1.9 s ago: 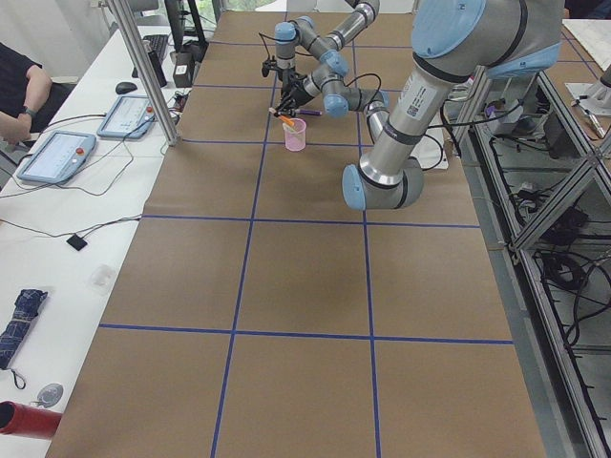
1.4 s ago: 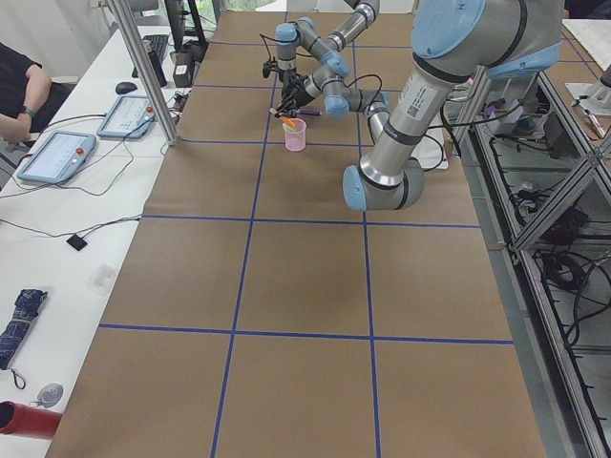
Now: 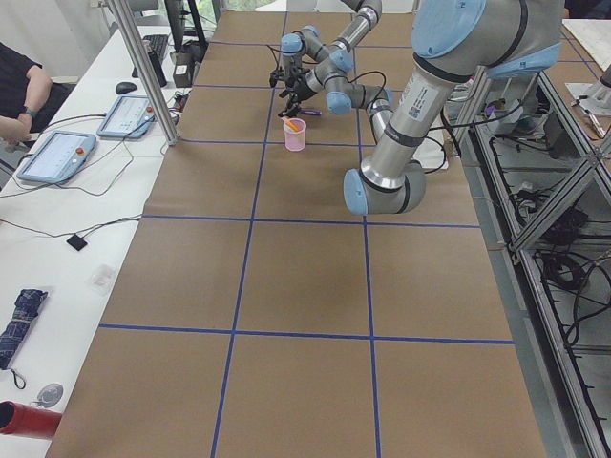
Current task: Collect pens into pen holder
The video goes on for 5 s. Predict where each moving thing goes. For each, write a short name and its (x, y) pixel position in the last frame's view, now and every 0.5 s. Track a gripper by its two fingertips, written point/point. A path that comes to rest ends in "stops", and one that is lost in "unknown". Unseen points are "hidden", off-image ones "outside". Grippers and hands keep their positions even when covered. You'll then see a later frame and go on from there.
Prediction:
purple pen: (305, 113) hidden hidden hidden hidden hidden hidden hidden hidden (294, 85) (291, 85)
robot's left gripper: (279, 117)/(280, 99) (272, 122)/(274, 104) (264, 128)/(268, 111) (261, 131)/(265, 114) (259, 132)/(263, 115) (260, 132)/(263, 116) (259, 133)/(263, 117) (259, 133)/(263, 118) (259, 133)/(262, 118) (250, 142)/(255, 128) (234, 182)/(243, 164)
robot's right gripper: (295, 117)/(299, 106) (296, 118)/(300, 108) (298, 119)/(301, 109) (299, 118)/(301, 111) (299, 117)/(301, 111) (299, 117)/(301, 111) (299, 116)/(301, 112) (300, 113)/(301, 111) (298, 108)/(299, 106) (290, 92)/(291, 90) (278, 81)/(279, 79)

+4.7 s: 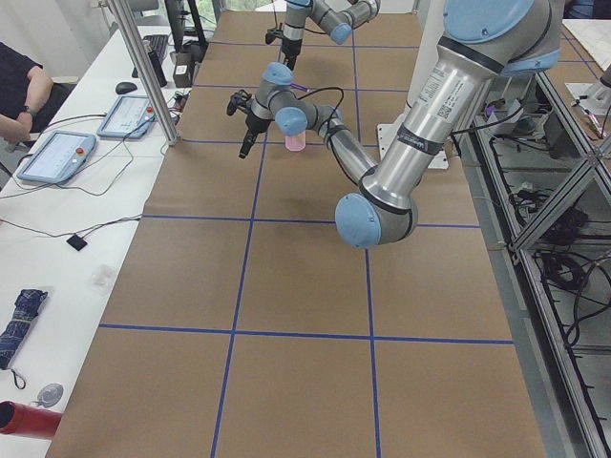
purple pen: (294, 85) (288, 86) (282, 87) (283, 93) (287, 102) (290, 110) (292, 115) (293, 119) (294, 123) (294, 127) (294, 129)
robot's left gripper: (242, 158)/(249, 144) (232, 199)/(242, 180) (230, 211)/(240, 192) (227, 217)/(237, 198) (226, 220)/(235, 200) (226, 224)/(235, 204) (225, 228)/(234, 208) (222, 230)/(232, 210) (213, 230)/(223, 209) (191, 253)/(206, 230) (183, 283)/(201, 256)
robot's right gripper: (285, 86)/(286, 84) (275, 81)/(276, 79) (273, 82)/(274, 81) (275, 90)/(276, 88) (278, 99)/(279, 97) (285, 108)/(285, 106) (285, 112)/(286, 109) (287, 115)/(288, 111) (287, 112)/(288, 99) (280, 88)/(280, 74) (276, 50)/(273, 39)

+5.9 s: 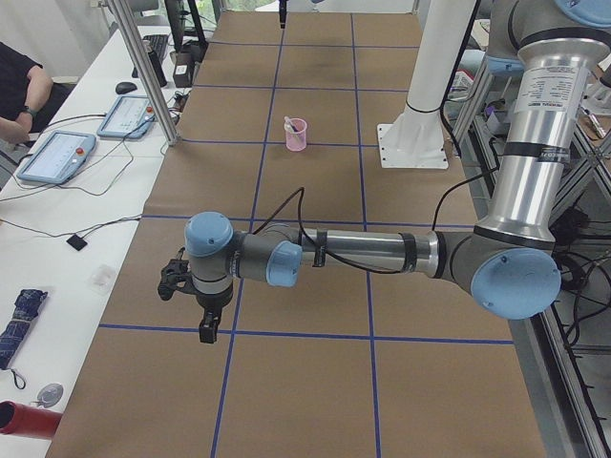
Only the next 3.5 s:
robot's left gripper: (212, 339)/(223, 306) (224, 342)/(233, 308) (239, 349)/(246, 314) (241, 349)/(248, 315) (242, 346)/(249, 311) (262, 331)/(267, 297) (267, 331)/(271, 297) (268, 333)/(272, 299)
robot's right gripper: (283, 30)/(283, 19) (291, 22)/(294, 15) (295, 11)/(296, 5) (303, 11)/(304, 5) stops

